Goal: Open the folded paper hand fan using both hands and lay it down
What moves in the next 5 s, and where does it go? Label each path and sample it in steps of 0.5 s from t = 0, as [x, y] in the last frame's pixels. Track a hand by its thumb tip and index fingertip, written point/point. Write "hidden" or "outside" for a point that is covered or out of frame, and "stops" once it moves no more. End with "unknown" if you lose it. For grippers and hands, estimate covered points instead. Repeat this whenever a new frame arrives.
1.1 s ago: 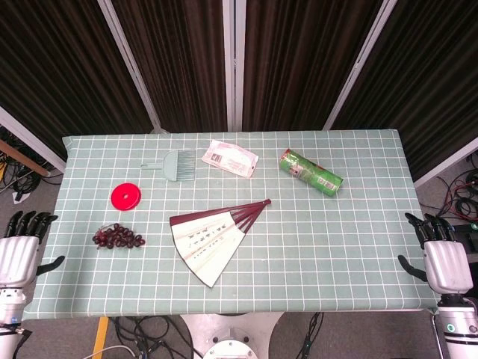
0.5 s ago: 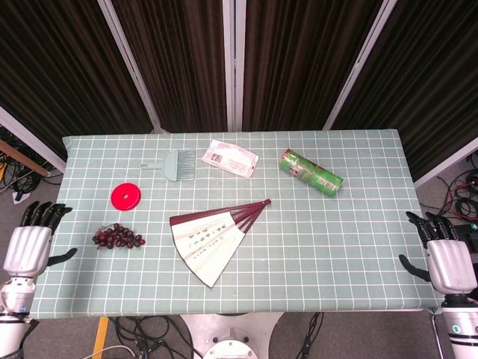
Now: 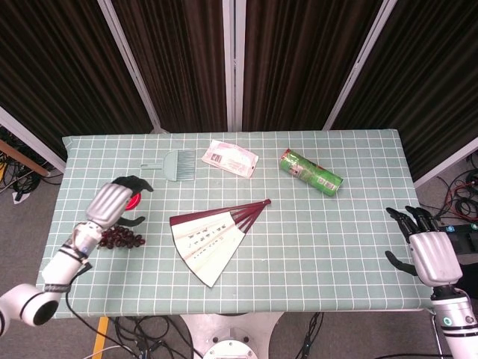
paper hand fan with dark red ribs: [214, 238] [214, 238] [214, 238] [214, 238] [214, 239] [212, 234] [204, 211] [214, 213] [220, 211] [223, 209] [220, 203]
left robot hand: [144, 218]/[152, 190] [187, 212]/[196, 189] [204, 216]/[212, 198] [212, 218]/[218, 204] [216, 219]/[219, 208] [215, 215]/[217, 205] [204, 208]/[203, 201] [207, 209]/[205, 201] [214, 207]/[211, 200] [217, 207]/[213, 200] [198, 205]/[193, 199]
right robot hand: [386, 252]/[386, 209] [387, 250]/[387, 207] [392, 250]/[394, 207] [397, 249]/[400, 207] [400, 248]/[404, 206] [391, 244]/[393, 205] [337, 243]/[333, 227] [276, 224]/[268, 209] [239, 222]/[228, 198] [231, 216]/[223, 198] [242, 198]/[243, 184]

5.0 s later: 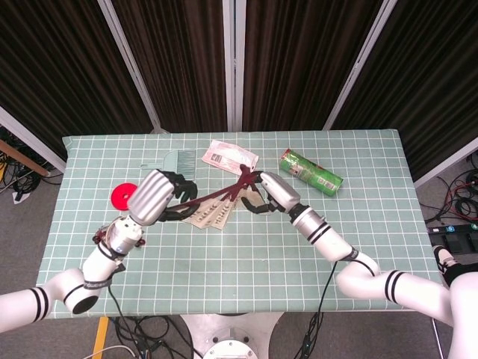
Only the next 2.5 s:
paper hand fan with dark red ribs: [220, 203] [228, 195] [226, 195] [233, 199] [247, 211] [251, 217]
left robot hand: [198, 205]/[193, 199] [178, 208]/[180, 198] [178, 218]/[184, 209] [184, 225]/[190, 218] [191, 233]/[203, 216] [176, 227]/[190, 193]
right robot hand: [242, 198]/[243, 184] [279, 194]/[269, 179] [297, 200]/[288, 185] [309, 213]/[299, 196] [315, 233]/[300, 197] [320, 242]/[307, 196]

